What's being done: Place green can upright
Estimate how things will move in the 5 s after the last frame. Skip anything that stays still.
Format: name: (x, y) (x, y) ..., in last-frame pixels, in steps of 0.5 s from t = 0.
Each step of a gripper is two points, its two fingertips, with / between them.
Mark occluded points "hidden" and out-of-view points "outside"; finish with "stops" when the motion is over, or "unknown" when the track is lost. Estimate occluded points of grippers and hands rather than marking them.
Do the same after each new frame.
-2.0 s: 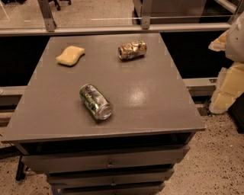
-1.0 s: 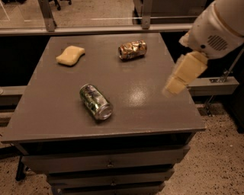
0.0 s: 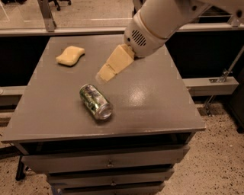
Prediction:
green can: (96, 102) (96, 102) (96, 102) (96, 102) (96, 102) (96, 102) (97, 101) (98, 100) (98, 99) (99, 93) (99, 89)
robot gripper with yellow fingers: (99, 79)/(130, 40) (93, 87)/(126, 51) (86, 96)/(123, 63) (80, 100)/(122, 72) (73, 104)/(122, 81) (70, 107)/(116, 85) (74, 110)/(109, 91) (78, 107)/(107, 90) (83, 103)/(104, 90) (82, 94)/(101, 82) (80, 86)/(99, 75)

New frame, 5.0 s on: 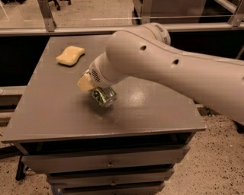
green can: (99, 89) (99, 88) (98, 87) (96, 83) (93, 72) (91, 70) (87, 69) (84, 72) (82, 75) (82, 77) (83, 80)
robot gripper with yellow fingers: (80, 86)/(99, 75) (79, 85)/(99, 74) (79, 83)/(98, 73) (78, 77)/(98, 68) (77, 65)/(98, 58) (75, 61)/(98, 55) (71, 61)/(94, 54) (68, 63)/(91, 56) (65, 67)/(88, 58) (66, 69)/(89, 61) (67, 72)/(90, 63)

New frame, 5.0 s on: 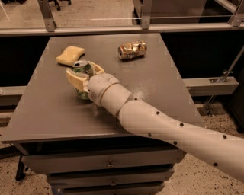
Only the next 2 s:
robot gripper with yellow fingers: (67, 72)/(90, 63) (63, 77)/(95, 64) (55, 88)/(106, 66) (76, 88)/(125, 63) (106, 87)/(148, 60)

